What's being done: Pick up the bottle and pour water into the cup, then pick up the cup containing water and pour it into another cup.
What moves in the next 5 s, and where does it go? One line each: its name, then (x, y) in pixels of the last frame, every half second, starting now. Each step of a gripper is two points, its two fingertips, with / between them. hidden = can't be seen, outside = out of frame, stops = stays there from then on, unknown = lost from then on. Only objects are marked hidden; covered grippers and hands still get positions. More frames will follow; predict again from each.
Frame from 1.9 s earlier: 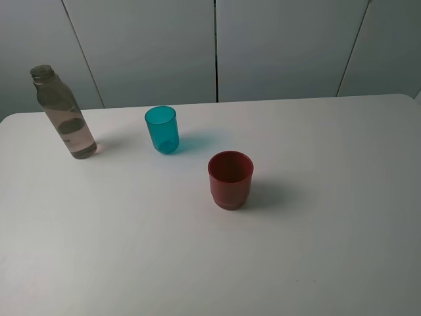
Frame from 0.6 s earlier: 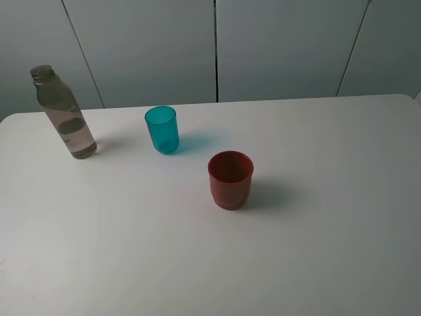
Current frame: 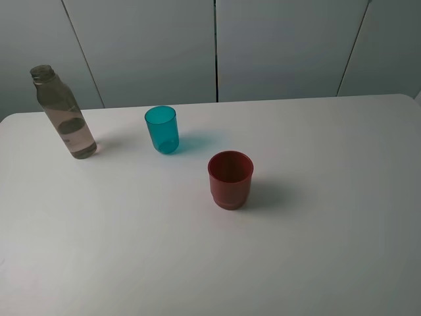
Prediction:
black robot gripper: outside outside outside (28, 84)/(0, 77) (35, 96)/(0, 89) (47, 108)/(6, 100) (60, 117)/(18, 109) (69, 120)/(28, 114) (79, 123)/(39, 118) (87, 122)/(49, 118) (91, 115)/(53, 112)

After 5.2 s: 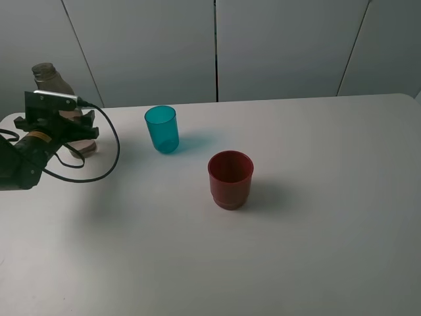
smoky translucent water bottle: (65, 112) (71, 110) (68, 95) (68, 85) (75, 89) (87, 97) (101, 109) (97, 115) (94, 121) (99, 122) (94, 123)
black robot gripper: (91, 113)/(54, 109) (93, 115)/(58, 110) (91, 102)/(55, 96) (91, 95)/(55, 86) (96, 103)/(62, 87) (105, 114)/(75, 91) (117, 127)/(91, 100) (112, 133)/(89, 105) (108, 139)/(86, 110) (110, 138)/(91, 108) (106, 138)/(88, 109)

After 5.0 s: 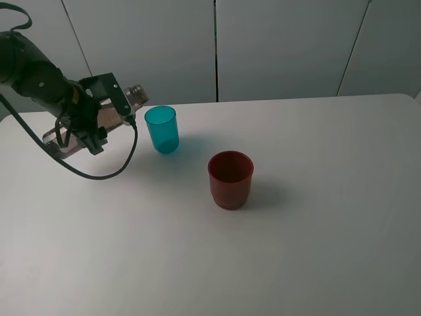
smoky translucent water bottle: (94, 123) (92, 120) (93, 121) (96, 121) (94, 120) (92, 120) (90, 119) (89, 115) (88, 114) (93, 110) (97, 105)
teal translucent cup: (162, 130) (162, 130) (162, 130) (162, 130) (162, 130) (163, 129) (164, 129) (164, 129) (164, 129) (168, 128) (171, 127)
black robot gripper: (105, 138)/(87, 109) (103, 135)/(86, 105) (105, 136)/(89, 106) (108, 135)/(94, 106) (105, 134)/(94, 105) (103, 135)/(92, 105) (100, 133)/(91, 103) (99, 129)/(90, 99) (98, 129)/(91, 98) (101, 125)/(96, 94) (105, 121)/(101, 90)

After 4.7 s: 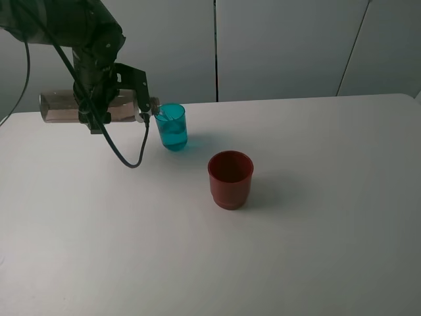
smoky translucent water bottle: (97, 107) (97, 104) (100, 96) (104, 93) (107, 95) (112, 97) (112, 94) (111, 76) (98, 57) (64, 50) (38, 56)
black robot gripper: (105, 122)/(101, 91) (105, 121)/(101, 89) (107, 114)/(105, 81) (109, 112)/(111, 79) (111, 113)/(114, 80) (119, 115)/(117, 82) (123, 109)/(113, 78) (125, 89)/(105, 63) (114, 67)/(84, 48) (89, 62)/(48, 50) (65, 65)/(21, 59)

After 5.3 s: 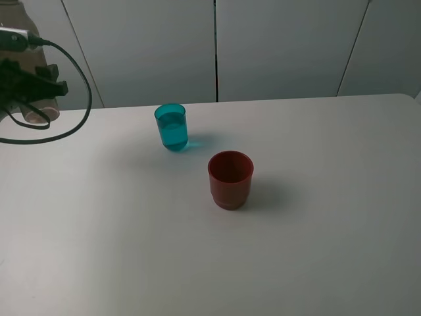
smoky translucent water bottle: (26, 61) (45, 95) (64, 109) (69, 110) (65, 111) (65, 113) (58, 117) (55, 119) stops
black robot gripper: (53, 67)/(10, 65) (71, 100)/(35, 100) (85, 113)/(51, 111) (89, 113)/(56, 111) (94, 111)/(53, 110) (91, 108)/(48, 105) (77, 108)/(33, 105) (60, 97)/(17, 93) (41, 80)/(2, 74) (54, 69)/(13, 60) (103, 86)/(55, 72)

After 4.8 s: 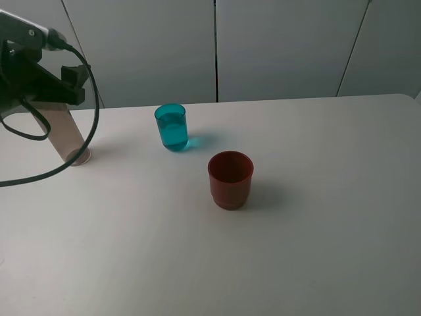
black robot gripper: (84, 68)/(30, 55) (131, 111)/(91, 96) (158, 120)/(124, 105) (166, 133)/(135, 117) (175, 137)/(144, 122) (179, 143)/(149, 127) (186, 143)/(156, 127) (192, 138)/(161, 124) (196, 130)/(165, 117) (196, 130)/(167, 117) (197, 131)/(168, 118)

